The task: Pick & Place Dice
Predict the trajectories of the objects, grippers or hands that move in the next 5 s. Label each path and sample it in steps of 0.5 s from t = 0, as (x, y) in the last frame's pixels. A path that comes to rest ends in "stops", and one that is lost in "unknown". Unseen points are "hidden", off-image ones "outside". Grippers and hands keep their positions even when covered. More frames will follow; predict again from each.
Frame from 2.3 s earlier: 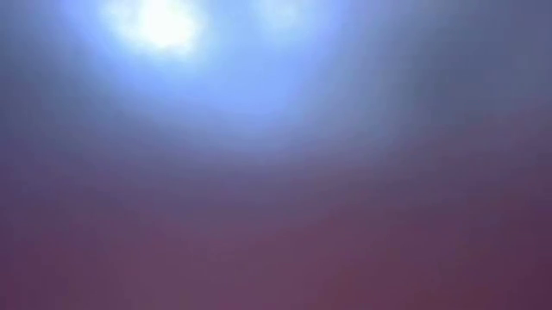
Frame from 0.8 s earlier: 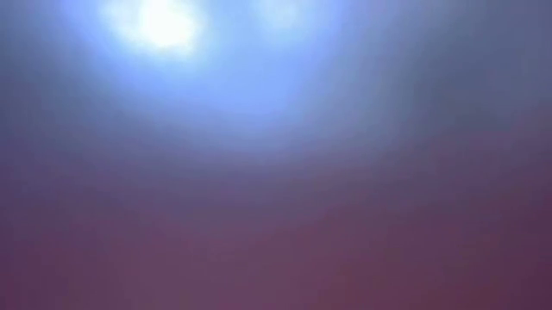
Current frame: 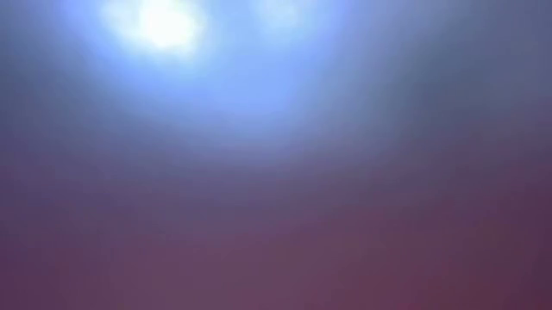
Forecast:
dark blurry die: hidden hidden hidden hidden hidden (427, 13) (430, 36) (428, 82) (427, 121) (421, 151) (411, 169)

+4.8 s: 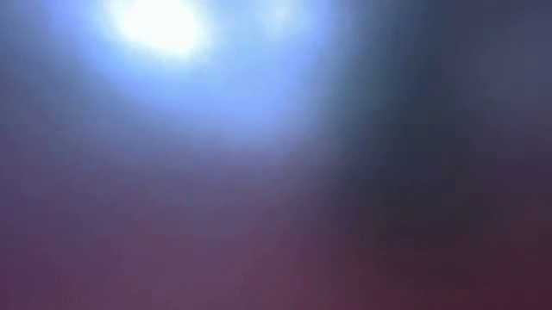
dark blurry die: (414, 168) (408, 171) stops

